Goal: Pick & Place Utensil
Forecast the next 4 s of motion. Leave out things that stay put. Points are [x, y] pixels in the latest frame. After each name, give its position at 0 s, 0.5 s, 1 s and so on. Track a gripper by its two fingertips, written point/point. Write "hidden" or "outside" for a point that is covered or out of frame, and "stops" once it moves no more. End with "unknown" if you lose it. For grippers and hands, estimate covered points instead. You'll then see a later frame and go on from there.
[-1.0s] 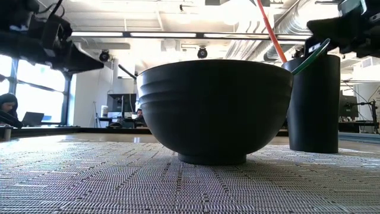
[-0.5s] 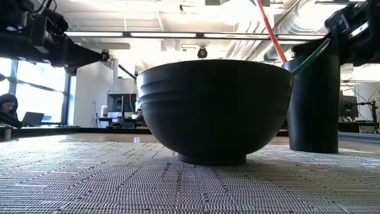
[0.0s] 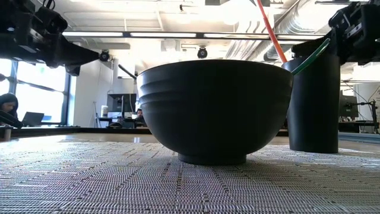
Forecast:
robot's right gripper: [285, 61]/[285, 61] [290, 68]/[290, 68] [288, 75]/[288, 75] stops

